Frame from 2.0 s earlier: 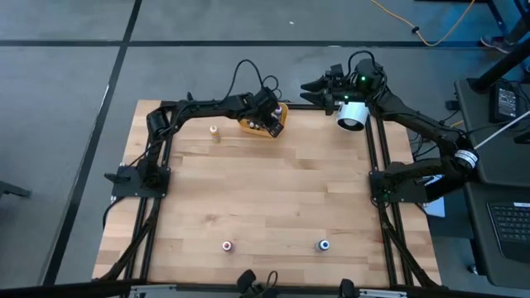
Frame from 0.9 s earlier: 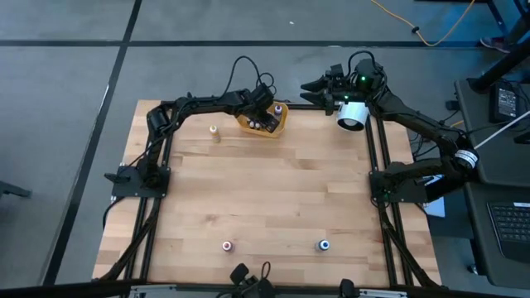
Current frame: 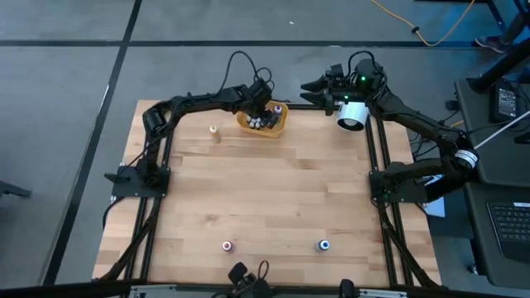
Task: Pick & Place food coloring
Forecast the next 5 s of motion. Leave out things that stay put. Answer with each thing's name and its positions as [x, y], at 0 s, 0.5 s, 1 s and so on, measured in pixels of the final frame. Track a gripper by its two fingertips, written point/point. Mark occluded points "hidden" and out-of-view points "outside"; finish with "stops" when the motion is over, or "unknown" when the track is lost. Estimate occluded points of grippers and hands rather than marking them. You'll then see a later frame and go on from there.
yellow food coloring bottle: [215, 134] [215, 134] [215, 134] hidden hidden hidden hidden hidden [225, 103] [243, 95] [259, 90]
robot's left gripper: [265, 113]/[272, 118] [250, 97]/[256, 104] [215, 115]/[223, 123] [207, 121]/[217, 132] [207, 124]/[218, 134] [211, 130]/[222, 138] [214, 133]/[219, 137] [222, 119]/[227, 122] [213, 100]/[218, 104] [238, 86]/[241, 91] [258, 89]/[260, 95]

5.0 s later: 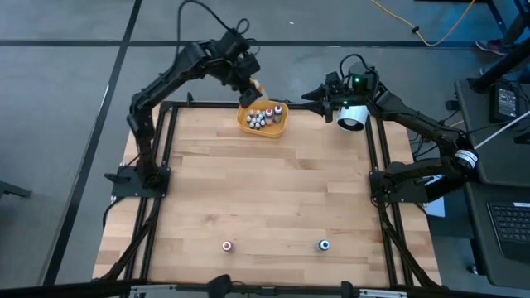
yellow food coloring bottle: [259, 90] [263, 102] hidden hidden hidden hidden [265, 125] stops
robot's left gripper: [258, 89]/[260, 95] [264, 100]/[267, 105] [267, 118]/[269, 124] [265, 122]/[268, 128] [265, 124]/[267, 130] [263, 121]/[267, 129] [266, 116]/[269, 126] [236, 139]/[237, 151] [223, 174]/[220, 188] [227, 202]/[230, 213] [222, 211]/[230, 223]

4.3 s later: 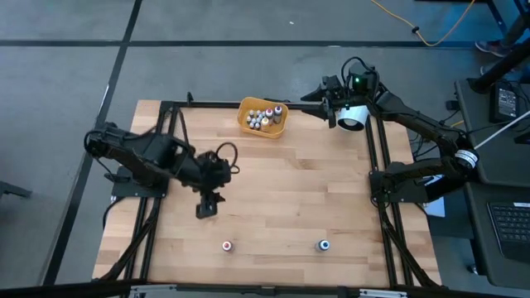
red food coloring bottle: [229, 247] hidden hidden hidden hidden hidden hidden hidden hidden [218, 157] [228, 132]
robot's left gripper: [224, 186]/[224, 200] [226, 210]/[232, 220] [223, 210]/[233, 224] [223, 217]/[233, 231] [222, 232]/[231, 247] [226, 241]/[235, 256] [228, 240]/[235, 252] [228, 241]/[232, 247] [224, 200]/[228, 206] [214, 154]/[218, 160] [228, 130]/[230, 137]

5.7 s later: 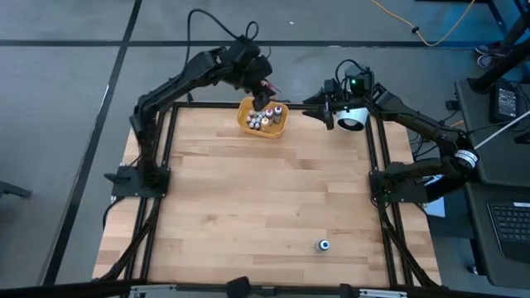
red food coloring bottle: [270, 89] [275, 100] hidden hidden hidden hidden hidden hidden hidden [276, 124] [276, 124]
robot's left gripper: [272, 88]/[274, 94] [278, 98]/[280, 104] [279, 109]/[280, 115] [279, 117]/[280, 123] [280, 120]/[281, 127] [279, 121]/[280, 128] [281, 116]/[283, 127] [270, 98]/[274, 109] [239, 118]/[239, 118] [217, 144]/[217, 144] [203, 157]/[203, 157]

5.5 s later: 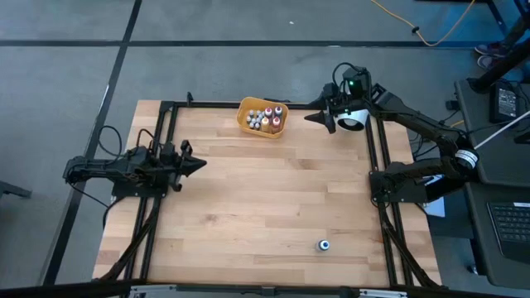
blue food coloring bottle: [322, 246] [322, 246] [322, 246] [322, 246] [322, 246] [322, 246] hidden hidden hidden hidden [318, 199]
robot's right gripper: [304, 118]/[304, 108] [304, 120]/[304, 109] [314, 170]/[308, 155] [323, 207]/[319, 193] [329, 237]/[330, 223] [328, 246]/[333, 233] [321, 249]/[328, 238] [318, 252]/[326, 240] [321, 253]/[327, 242] [324, 245]/[327, 239] [323, 204]/[325, 198]

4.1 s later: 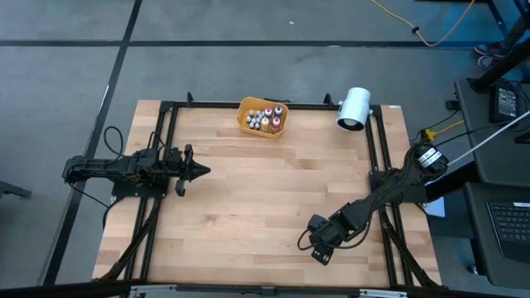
blue food coloring bottle: hidden hidden [315, 190] [299, 144] [281, 127] [273, 128] [271, 129] [272, 127] stops
robot's right gripper: [322, 252]/[327, 243] [325, 240]/[328, 233] [321, 196]/[323, 189] [307, 146]/[308, 139] [282, 133]/[281, 126] [274, 133]/[274, 125] [274, 136]/[274, 130] [278, 134]/[277, 127] stops

